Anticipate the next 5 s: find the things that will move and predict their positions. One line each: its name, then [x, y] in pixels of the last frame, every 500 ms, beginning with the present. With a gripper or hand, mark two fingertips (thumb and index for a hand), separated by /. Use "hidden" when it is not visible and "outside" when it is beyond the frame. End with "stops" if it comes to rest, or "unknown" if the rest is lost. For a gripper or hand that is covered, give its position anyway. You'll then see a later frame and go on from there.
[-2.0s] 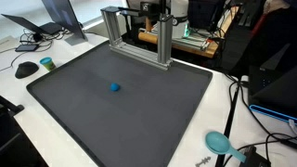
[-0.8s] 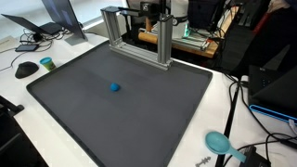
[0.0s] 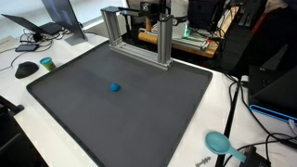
wooden roller with black grip: [149, 26] [149, 26] [149, 26] [149, 26] [149, 26] [149, 26] [149, 26] [148, 25] [140, 24] [127, 22] [120, 34]
gripper: outside outside [140, 4]/[154, 7] [140, 7]/[155, 10] [140, 7]/[155, 9] [140, 7]/[155, 9] [143, 9]/[152, 11] [144, 9]/[151, 11] outside/[143, 0] outside [113, 13]/[121, 15]

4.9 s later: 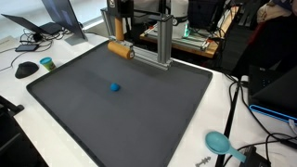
wooden roller with black grip: [120, 33] [118, 39] [117, 49] [117, 63] [113, 69] [112, 72] [111, 74] [111, 75] [111, 77] [110, 78] [110, 79]
gripper: [114, 9]/[122, 11] [111, 16]/[119, 18] [115, 31]/[122, 34] [112, 49]/[119, 53] [107, 52]/[112, 56] [106, 54]/[111, 59] [105, 57]/[110, 62] [106, 58]/[110, 63] [105, 60]/[109, 65] [104, 61]/[109, 66] [104, 63]/[108, 68]

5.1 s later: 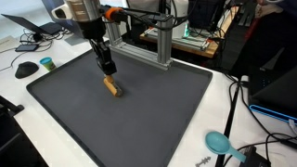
human hand: [263, 1]/[259, 4] [258, 2]/[256, 7] [257, 3]/[254, 7] [256, 2]/[254, 6] [256, 1]/[254, 5] outside outside outside outside outside outside

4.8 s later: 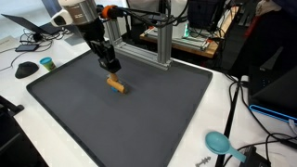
wooden roller with black grip: [114, 77] [113, 78] [112, 80] [110, 82] [109, 83] [112, 80] [115, 77] [120, 77] [125, 78] stops
blue play dough: [116, 88] [116, 88] [116, 87] [116, 87] [115, 88] [117, 87] [120, 86] [123, 87] [127, 89] stops
gripper: [106, 63]/[112, 66] [105, 63]/[111, 67] [104, 65]/[109, 69] [102, 66]/[108, 71] [102, 69]/[107, 73] [104, 66]/[110, 70] [107, 63]/[113, 66] [114, 63]/[120, 65] [117, 63]/[124, 66] [116, 63]/[123, 66] [115, 63]/[122, 66]

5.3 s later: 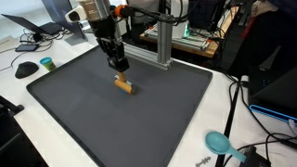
wooden roller with black grip: [122, 77] [115, 72] [109, 67] [111, 63] [114, 59] [116, 58] [118, 64] [122, 69] [123, 72] [125, 75] [125, 76]
gripper: [114, 62]/[120, 65] [105, 61]/[110, 64] [102, 50]/[109, 53] [108, 43]/[119, 45] [107, 42]/[119, 42] [107, 43]/[119, 43] [111, 51]/[122, 50] [115, 58]/[126, 56] [116, 61]/[127, 59] [118, 64]/[128, 61] [117, 65]/[127, 62]

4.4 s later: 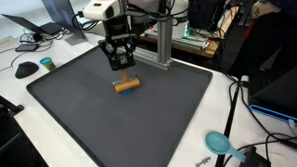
human hand: outside outside outside [261, 1]/[265, 6] [260, 1]/[264, 6] [257, 1]/[261, 7] [256, 1]/[260, 7] [255, 1]/[259, 7] [255, 1]/[259, 7] stops

